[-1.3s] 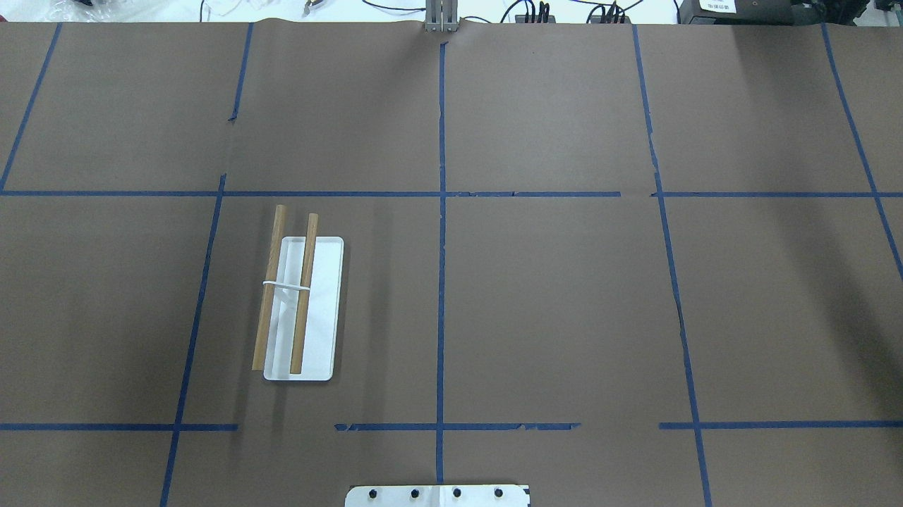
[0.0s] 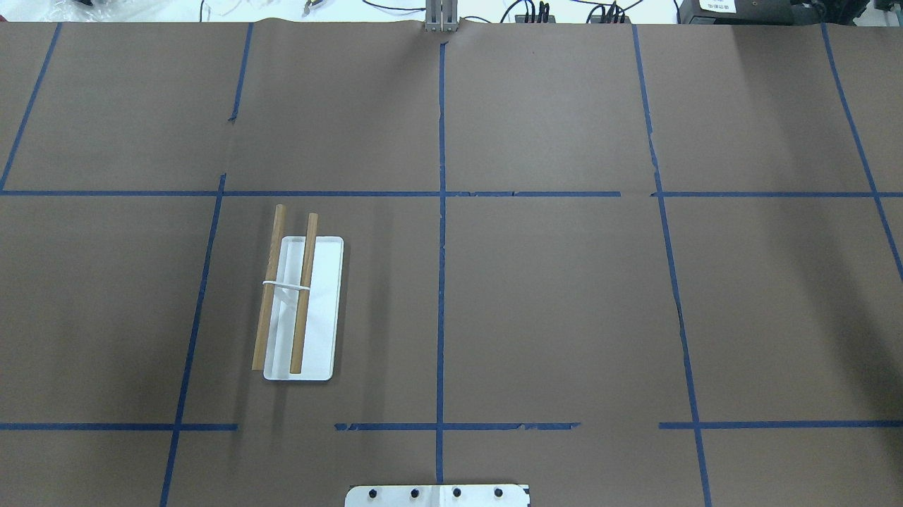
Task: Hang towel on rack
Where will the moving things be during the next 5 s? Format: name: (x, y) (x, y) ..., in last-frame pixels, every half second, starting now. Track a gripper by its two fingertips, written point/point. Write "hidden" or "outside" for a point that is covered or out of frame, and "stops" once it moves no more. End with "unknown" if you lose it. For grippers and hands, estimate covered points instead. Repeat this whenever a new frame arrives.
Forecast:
purple towel: hidden hidden hidden hidden hidden hidden hidden hidden (830, 278) (711, 226) (597, 221)
robot's left gripper: outside outside outside outside outside outside outside outside outside (22, 164)/(63, 158) (192, 160)/(232, 125)
robot's right gripper: outside outside outside outside outside outside outside outside (893, 228)/(893, 228) (729, 164)/(729, 164) (575, 153)/(575, 154)

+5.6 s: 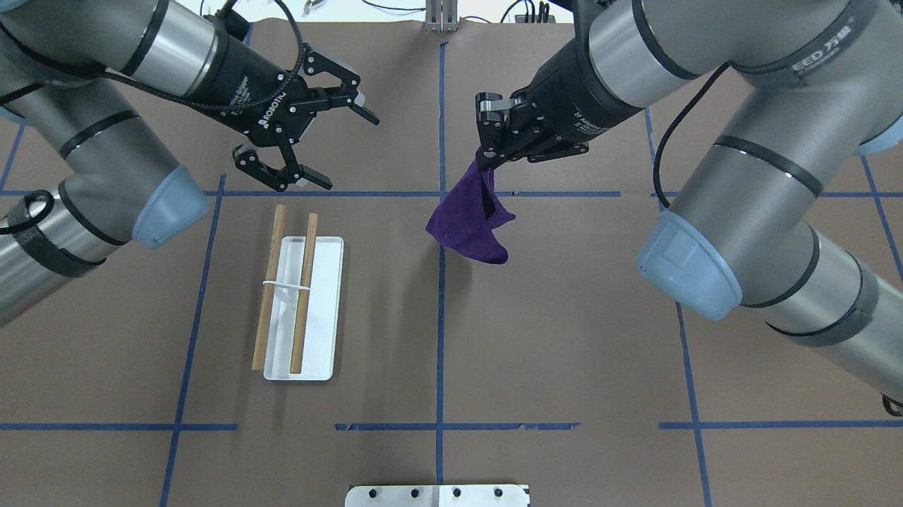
purple towel: (471, 220) (466, 233) (434, 235) (452, 241) (454, 232) (442, 230) (378, 257) (322, 276) (293, 277) (266, 279) (283, 281)
robot's left gripper: (331, 180)/(374, 122) (379, 170)/(421, 108) (409, 190)/(451, 129) (429, 201)/(463, 152) (448, 181)/(449, 179) (444, 183)/(446, 181) (373, 221)/(375, 220) (257, 266)/(258, 265) (203, 253)/(205, 253) (201, 246)/(207, 242) (154, 240)/(190, 229)
robot's right gripper: (482, 163)/(483, 163) (458, 180)/(458, 180) (439, 187)/(440, 186) (437, 189)/(437, 189) (437, 188)/(438, 188) (432, 187)/(454, 185) (527, 173)/(581, 171) (605, 153)/(656, 159) (625, 146)/(677, 154) (638, 144)/(689, 153) (707, 139)/(758, 152)

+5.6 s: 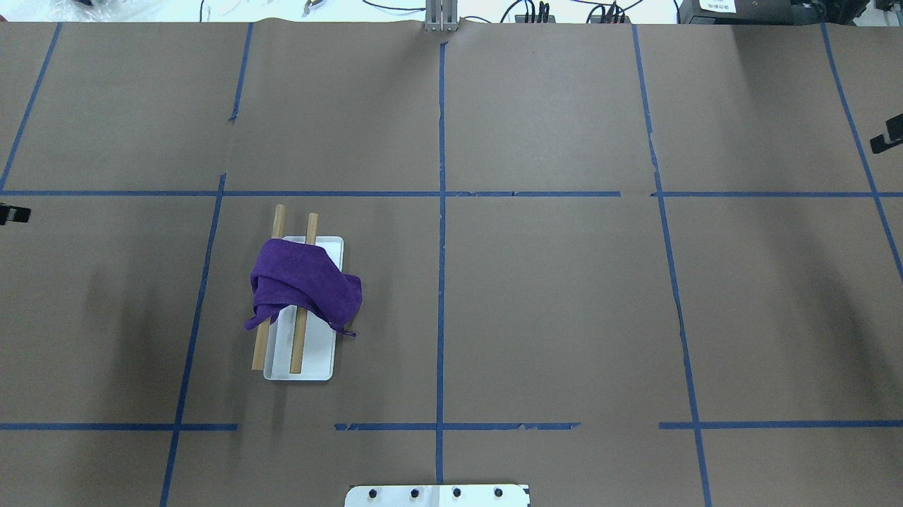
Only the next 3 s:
robot's left gripper: outside/(25, 215) outside outside outside outside outside outside
robot's right gripper: (876, 148)/outside outside outside outside outside stops

